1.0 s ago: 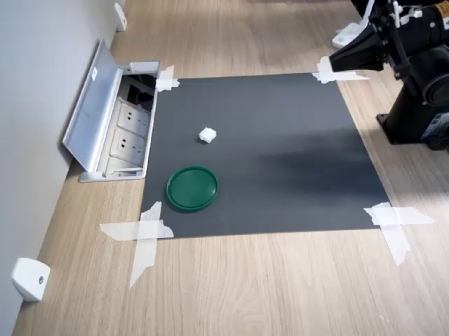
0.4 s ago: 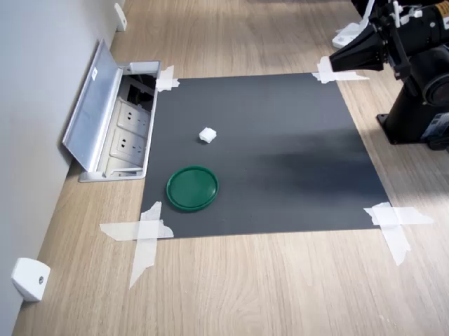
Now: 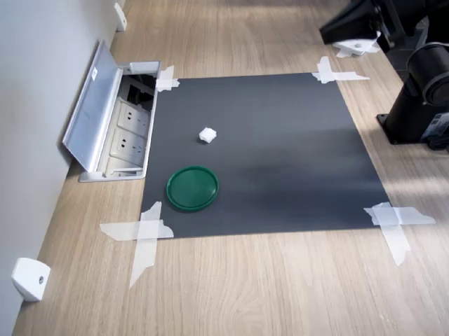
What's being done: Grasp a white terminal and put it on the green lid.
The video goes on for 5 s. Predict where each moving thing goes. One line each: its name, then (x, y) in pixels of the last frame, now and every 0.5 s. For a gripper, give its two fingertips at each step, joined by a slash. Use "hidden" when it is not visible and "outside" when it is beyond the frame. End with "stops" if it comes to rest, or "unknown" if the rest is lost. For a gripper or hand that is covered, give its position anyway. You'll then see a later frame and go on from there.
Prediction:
white terminal block: (208, 135) (208, 135) (208, 135) (208, 135) (208, 135) (208, 135) (208, 135) (208, 135) (208, 135) (205, 138) (194, 150)
gripper: (321, 37)/(321, 37) (269, 28)/(269, 28) (236, 49)/(236, 49) (233, 46)/(206, 33) (228, 72)/(188, 56) (232, 111)/(198, 94) (227, 133)/(197, 116) (222, 140)/(192, 125) (223, 143)/(195, 130) (215, 138)/(203, 132) (199, 142)/(183, 135)

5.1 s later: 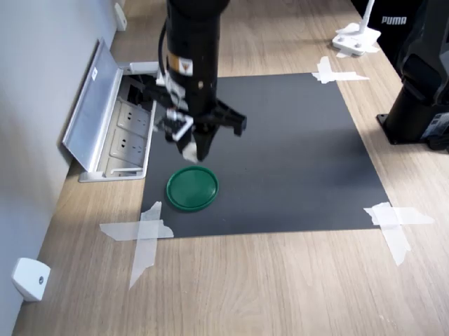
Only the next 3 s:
white terminal block: (192, 152) (188, 176) (193, 182) stops
gripper: (201, 153)/(186, 146) (197, 179)/(183, 171) (203, 184)/(188, 177) (201, 169)/(164, 149) (179, 10)/(175, 5) outside (329, 23)/(329, 23)

